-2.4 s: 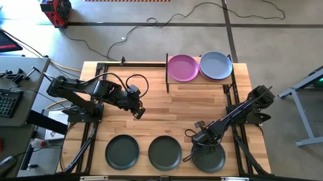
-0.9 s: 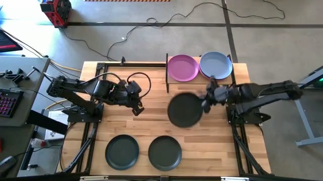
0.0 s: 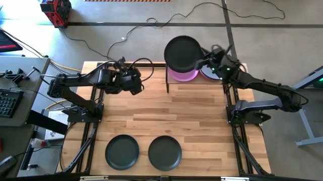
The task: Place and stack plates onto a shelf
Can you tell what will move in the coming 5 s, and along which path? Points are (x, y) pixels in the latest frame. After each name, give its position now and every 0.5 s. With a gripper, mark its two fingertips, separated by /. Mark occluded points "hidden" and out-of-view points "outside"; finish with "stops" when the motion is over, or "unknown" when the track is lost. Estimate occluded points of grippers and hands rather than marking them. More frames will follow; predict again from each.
dark gray plate: (183, 54) (186, 57) (186, 60) (185, 65) (184, 67) (183, 67) stops
robot's left gripper: (133, 70)/(136, 73) (129, 65)/(132, 69) stops
robot's right gripper: (200, 48)/(200, 48) (201, 50)/(201, 50) (199, 51)/(199, 51) (198, 57)/(198, 57) (198, 60)/(198, 60) (196, 61)/(196, 61) (197, 60)/(197, 60) (197, 61)/(197, 61) (196, 62)/(196, 62) (195, 62)/(197, 62) (189, 64)/(191, 63)

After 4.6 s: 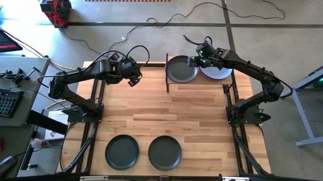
robot's left gripper: (128, 64)/(130, 67) (128, 64)/(130, 67) (128, 64)/(130, 67) (128, 64)/(130, 67) (128, 64)/(131, 67) (128, 64)/(131, 67) (135, 72)/(137, 75) (138, 89)/(140, 91) (137, 105)/(139, 108) (131, 115)/(134, 117) (131, 116)/(134, 118)
robot's right gripper: (195, 62)/(197, 62) (187, 65)/(189, 65) (186, 73)/(188, 73) (193, 70)/(195, 69) (195, 68)/(197, 68) (187, 75)/(190, 74) (183, 109)/(184, 108) (181, 126)/(183, 124) (179, 137)/(180, 135) (176, 140)/(177, 138) (175, 142)/(176, 140)

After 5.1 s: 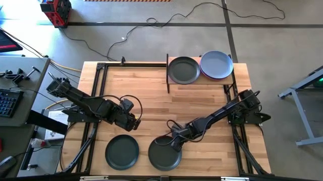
dark gray plate: (165, 153) (166, 153) (167, 152) (166, 142) (170, 121) (172, 91) (176, 68) (181, 61) (180, 64) (184, 71) (186, 62)
robot's left gripper: (131, 116)/(134, 118) (131, 115)/(134, 117) (131, 115)/(134, 117) (132, 110)/(135, 112) (132, 103)/(135, 106) (124, 88)/(127, 91) (119, 77)/(122, 80) (117, 74)/(120, 76) (114, 70)/(117, 72) stops
robot's right gripper: (175, 142)/(176, 140) (175, 142)/(175, 141) (175, 140)/(175, 140) (174, 130)/(174, 130) (180, 108)/(180, 108) (183, 79)/(183, 79) (191, 58)/(191, 58) (194, 53)/(194, 53) (192, 54)/(192, 54) (196, 60)/(196, 60) (201, 63)/(201, 63)

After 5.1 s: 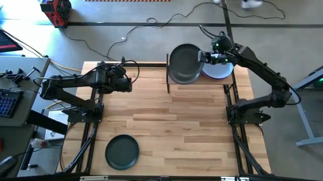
dark gray plate: (186, 60) (183, 67) (183, 68) (183, 69) (183, 71) (183, 71) (183, 72) (184, 73) (184, 73) (184, 72) (184, 70)
robot's left gripper: (116, 69)/(119, 71) (116, 69)/(119, 72) (116, 69)/(119, 72) (116, 70)/(119, 72) (117, 74)/(120, 76) (121, 78)/(123, 81) (124, 77)/(127, 80) stops
robot's right gripper: (202, 60)/(202, 60) (198, 65)/(198, 65) (198, 66)/(198, 66) (197, 66)/(199, 66) (199, 67)/(202, 67) (195, 73)/(198, 73) (187, 84)/(190, 84) (188, 80)/(191, 80) (180, 87)/(183, 86) (182, 95)/(185, 94) (184, 86)/(187, 85)

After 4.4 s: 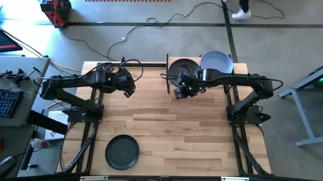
robot's left gripper: (124, 77)/(127, 80) (124, 77)/(127, 80) (124, 77)/(127, 80) (125, 82)/(127, 85) (127, 92)/(129, 95) (127, 106)/(130, 109) (127, 122)/(130, 125) (127, 129)/(128, 133) (127, 134)/(127, 138) (128, 135)/(128, 138) (125, 134)/(125, 138)
robot's right gripper: (181, 96)/(184, 95) (183, 87)/(187, 87) (183, 84)/(187, 83) (179, 91)/(182, 90) (178, 76)/(181, 74) (190, 75)/(193, 73) (188, 80)/(191, 77) (191, 83)/(194, 80) stops

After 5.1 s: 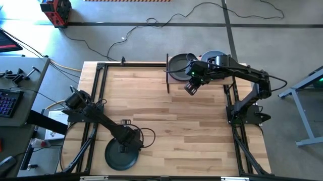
dark teal plate: (122, 153) (126, 151) (131, 149) (137, 132) (144, 106) (151, 79) (150, 69) (150, 70) stops
robot's left gripper: (126, 135)/(125, 138) (126, 135)/(126, 136) (127, 135)/(127, 135) (130, 124)/(130, 124) (134, 103)/(134, 103) (136, 74)/(136, 74) (135, 62)/(135, 62) stops
robot's right gripper: (191, 83)/(194, 80) (191, 83)/(193, 81) (190, 83)/(193, 80) (191, 83)/(193, 81) (186, 75)/(189, 73) (179, 59)/(182, 56) (175, 53)/(178, 51) (171, 54)/(174, 52) (169, 51)/(172, 49) (169, 51)/(171, 49) (164, 63)/(167, 61)

